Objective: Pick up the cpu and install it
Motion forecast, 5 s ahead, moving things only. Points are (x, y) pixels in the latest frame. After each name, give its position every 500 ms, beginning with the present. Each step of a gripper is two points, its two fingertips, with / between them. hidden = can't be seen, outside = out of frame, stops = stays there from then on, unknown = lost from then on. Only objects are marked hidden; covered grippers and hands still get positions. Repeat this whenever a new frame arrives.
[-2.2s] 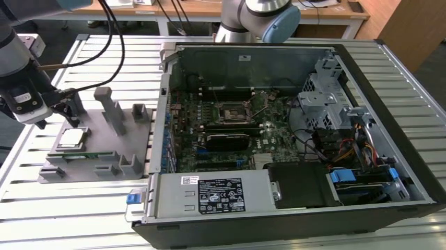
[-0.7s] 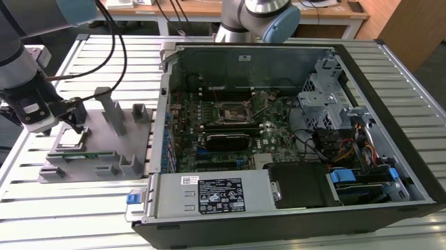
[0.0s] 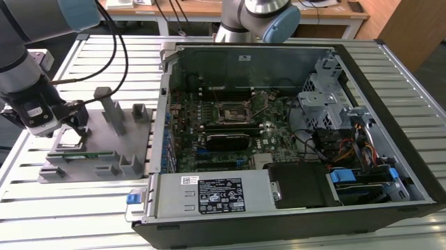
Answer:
gripper: (82, 135)/(54, 137) (83, 136)/(55, 138) (84, 137)/(57, 138) (84, 138)/(59, 139) stops

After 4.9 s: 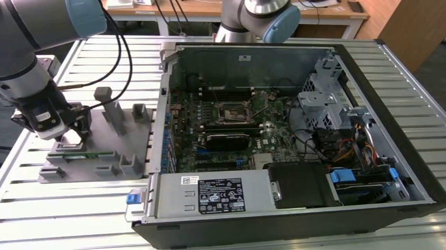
silver square CPU: (71, 137) (71, 137) (71, 137) (70, 136) (69, 134) (67, 133) (65, 131) (64, 129) (63, 127) (61, 126) (60, 124)
gripper: (85, 139)/(62, 140) (85, 139)/(62, 140) (84, 139)/(64, 140) (83, 138)/(63, 139) (81, 136)/(61, 137) (80, 135)/(60, 136) (79, 133)/(59, 134) (78, 131)/(57, 132) (77, 130)/(56, 131) (76, 129)/(55, 129) (75, 127)/(54, 128)

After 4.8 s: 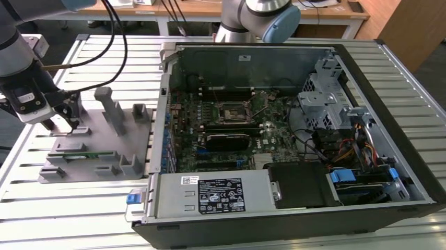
silver square CPU: (61, 125) (59, 123) (58, 122) (57, 121) (56, 119) (54, 117) (53, 115) (52, 114) (51, 112) (49, 110) (48, 109)
gripper: (75, 128)/(54, 129) (74, 126)/(53, 127) (73, 125)/(52, 126) (72, 123)/(51, 124) (71, 122)/(49, 123) (70, 120)/(48, 121) (69, 118)/(46, 119) (67, 116)/(45, 117) (66, 114)/(44, 115) (65, 112)/(42, 113) (64, 111)/(41, 112)

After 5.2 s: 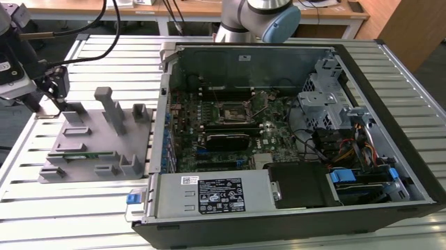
silver square CPU: (47, 108) (46, 107) (46, 105) (45, 104) (43, 102) (42, 100) (40, 97) (38, 95) (36, 92) (34, 89) (32, 86)
gripper: (64, 110)/(41, 111) (63, 109)/(40, 109) (62, 107)/(39, 108) (61, 106)/(38, 107) (60, 104)/(37, 105) (59, 102)/(35, 103) (57, 100)/(33, 100) (55, 96)/(31, 97) (54, 94)/(29, 94) (52, 91)/(27, 91) (50, 88)/(25, 88)

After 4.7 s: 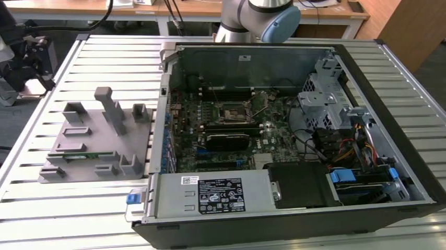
silver square CPU: (33, 87) (31, 84) (31, 82) (32, 80) (34, 78) (36, 76) (39, 75) (44, 74) (46, 73) (49, 72) (53, 71)
gripper: (51, 89)/(26, 90) (50, 86)/(24, 87) (48, 82)/(22, 83) (46, 79)/(20, 79) (47, 77)/(21, 78) (53, 77)/(27, 78) (58, 77)/(33, 77) (63, 77)/(37, 77) (64, 75)/(38, 75) (66, 74)/(40, 74) (72, 73)/(46, 74)

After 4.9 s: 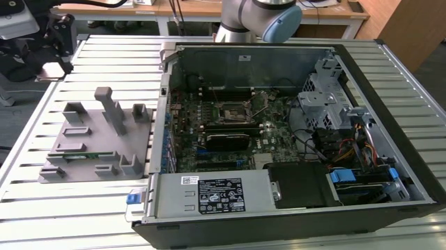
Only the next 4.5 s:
silver square CPU: (52, 71) (59, 71) (66, 71) (72, 71) (79, 71) (85, 71) (91, 71) (97, 71) (105, 71) (113, 71)
gripper: (71, 73)/(45, 74) (78, 73)/(52, 74) (85, 73)/(59, 74) (91, 73)/(65, 73) (97, 73)/(71, 73) (103, 73)/(78, 73) (109, 73)/(84, 73) (115, 73)/(90, 73) (123, 73)/(99, 73) (130, 73)/(106, 73)

